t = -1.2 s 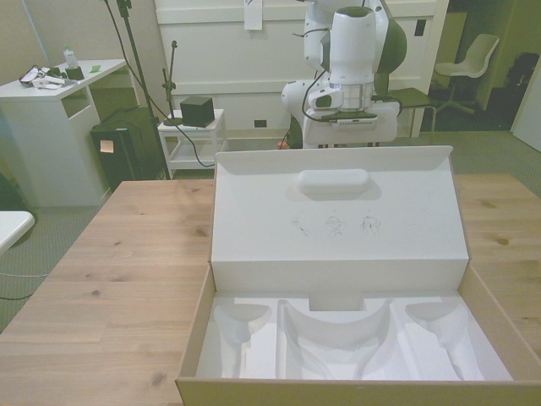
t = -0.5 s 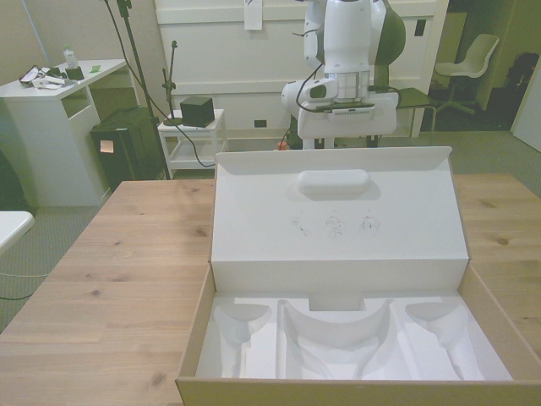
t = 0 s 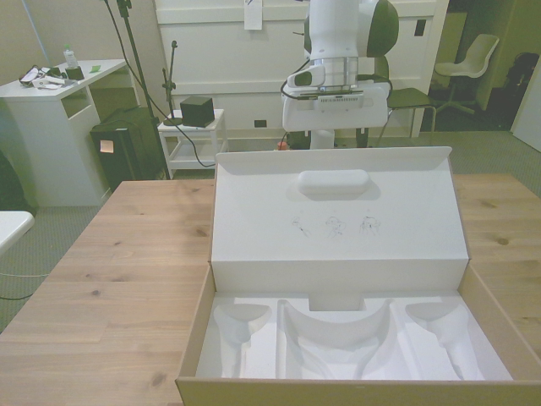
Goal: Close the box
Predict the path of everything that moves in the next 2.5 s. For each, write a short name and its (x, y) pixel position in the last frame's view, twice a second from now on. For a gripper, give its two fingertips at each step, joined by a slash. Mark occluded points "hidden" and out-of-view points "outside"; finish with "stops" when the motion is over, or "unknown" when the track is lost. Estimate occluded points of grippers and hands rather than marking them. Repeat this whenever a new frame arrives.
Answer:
cardboard box lid: (337, 217) (338, 217) (339, 214) (341, 213) (345, 217) (355, 276)
gripper: (314, 175)/(353, 173) (310, 173)/(352, 171) (310, 168)/(356, 166) (299, 157)/(351, 155) (299, 166)/(356, 164) (308, 182)/(370, 179)

